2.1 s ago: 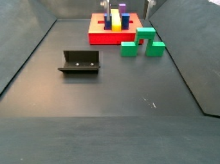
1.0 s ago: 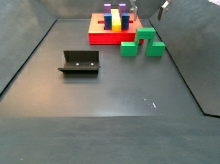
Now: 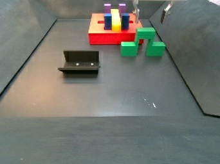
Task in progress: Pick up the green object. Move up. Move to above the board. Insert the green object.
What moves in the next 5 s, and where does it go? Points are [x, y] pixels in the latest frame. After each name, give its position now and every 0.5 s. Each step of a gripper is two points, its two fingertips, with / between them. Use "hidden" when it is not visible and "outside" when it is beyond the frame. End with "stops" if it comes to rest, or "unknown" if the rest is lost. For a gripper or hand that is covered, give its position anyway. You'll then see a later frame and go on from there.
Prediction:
green arch-shaped block: [143, 42] [143, 42] [143, 42] [143, 42] [143, 42] [144, 42] [145, 42] [146, 41] [147, 42] [148, 43] hidden
gripper: [136, 22]/[160, 23] [136, 25]/[159, 25] [134, 26]/[157, 27] [134, 29]/[157, 29] [134, 34]/[156, 34] [135, 35]/[157, 35] [141, 36]/[151, 35] [141, 34]/[151, 34] [143, 35]/[153, 35] [144, 30]/[154, 30] outside

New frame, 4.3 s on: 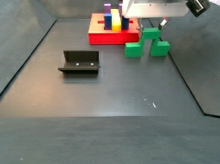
green arch-shaped block: [148, 43] hidden hidden hidden hidden hidden [116, 1] [116, 2] [116, 6] [115, 9] [115, 10]
gripper: [143, 36]/[153, 35] [146, 16]/[157, 16] outside outside outside outside outside outside outside [111, 1]/[119, 1] [109, 1]/[118, 1]

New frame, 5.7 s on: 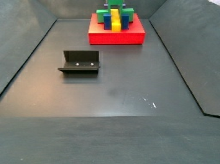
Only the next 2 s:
green arch-shaped block: [115, 11] [116, 13] [115, 14] [115, 17] [115, 19]
gripper: [110, 2]/[118, 2] [111, 4]/[119, 4] [109, 5]/[118, 5] [110, 10]/[118, 10] [110, 13]/[118, 13]

